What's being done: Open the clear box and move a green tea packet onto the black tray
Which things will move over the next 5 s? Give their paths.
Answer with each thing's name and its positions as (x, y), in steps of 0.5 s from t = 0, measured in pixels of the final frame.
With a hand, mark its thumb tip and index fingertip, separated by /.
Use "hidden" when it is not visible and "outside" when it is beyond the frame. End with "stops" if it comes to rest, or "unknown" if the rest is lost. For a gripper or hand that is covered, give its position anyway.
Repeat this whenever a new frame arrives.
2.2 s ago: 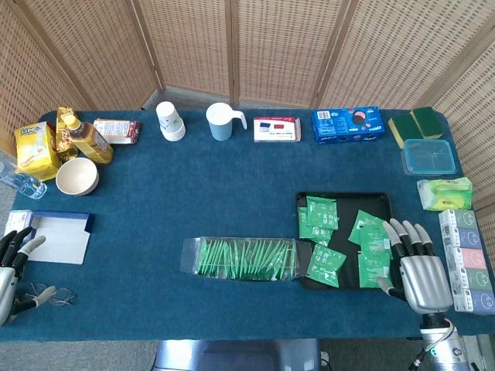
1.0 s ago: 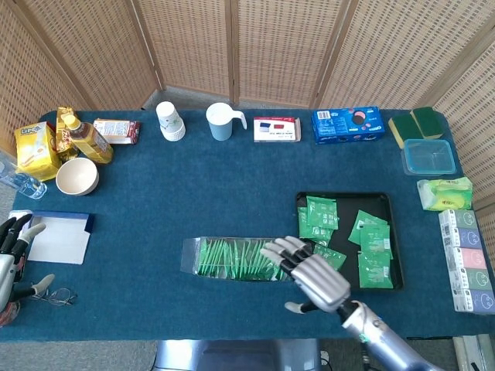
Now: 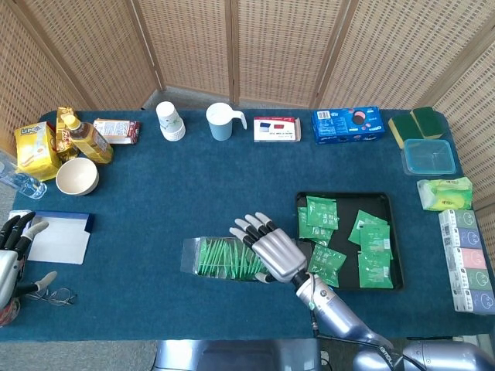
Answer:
clear plastic box with hinged lid: (246, 259) (246, 259) (246, 259) (245, 256) (246, 244) stops
right robot hand: (258, 275)/(230, 230) (257, 253)/(240, 229) (257, 243)/(249, 235) (255, 231)/(250, 230) (261, 220)/(252, 204) (259, 228)/(239, 194) (253, 248)/(228, 217) (263, 262)/(237, 243) (260, 264)/(241, 250) (258, 265)/(238, 254) (253, 265)/(235, 255)

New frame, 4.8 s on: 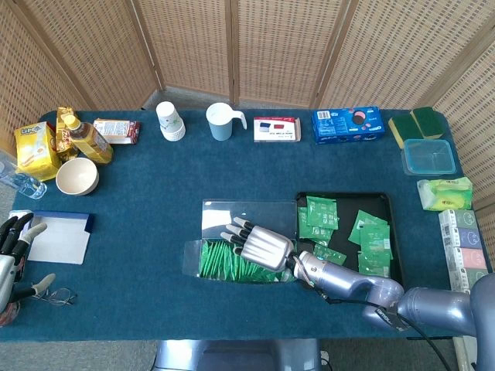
green tea packet: (250, 261) (249, 261) (247, 261) (246, 261) (246, 261) (244, 264) (244, 264) (243, 264) (244, 256) (271, 234) (293, 230)
green tea packet: (244, 261) (244, 261) (243, 261) (241, 261) (241, 261) (239, 264) (239, 264) (238, 263) (241, 254) (269, 233) (292, 225)
green tea packet: (254, 261) (254, 261) (251, 262) (250, 262) (250, 262) (247, 264) (247, 264) (244, 268) (241, 261) (261, 242) (272, 242)
right robot hand: (255, 265)/(236, 255) (250, 265)/(233, 256) (245, 264)/(229, 256) (244, 263)/(233, 259) (244, 263)/(235, 260) (241, 264)/(232, 262) (240, 264)/(231, 260) (240, 260)/(232, 257) (246, 249)/(237, 247) (277, 229)/(268, 226) (308, 222)/(302, 215)

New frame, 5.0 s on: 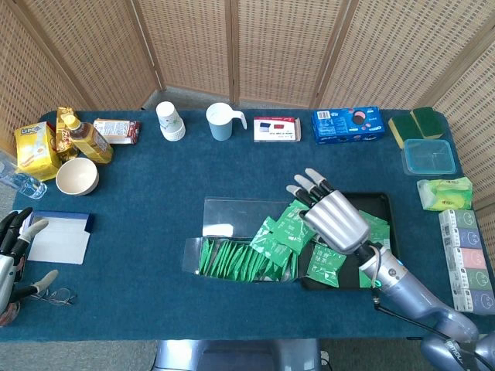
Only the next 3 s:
green tea packet: (293, 230) (320, 224) (342, 223) (352, 229) (355, 243) stops
green tea packet: (292, 225) (316, 218) (342, 220) (349, 217) (340, 211) stops
left robot hand: (56, 271)/(47, 221) (57, 271)/(47, 220) (56, 271)/(46, 219) (55, 273)/(45, 221) (50, 279)/(39, 227) (44, 294)/(33, 242) (42, 305)/(31, 254)
right robot hand: (308, 222)/(302, 215) (336, 219)/(330, 210) (360, 220)/(355, 209) (377, 225)/(366, 201) (383, 231)/(368, 187) (383, 242)/(376, 197) (391, 260)/(389, 214)

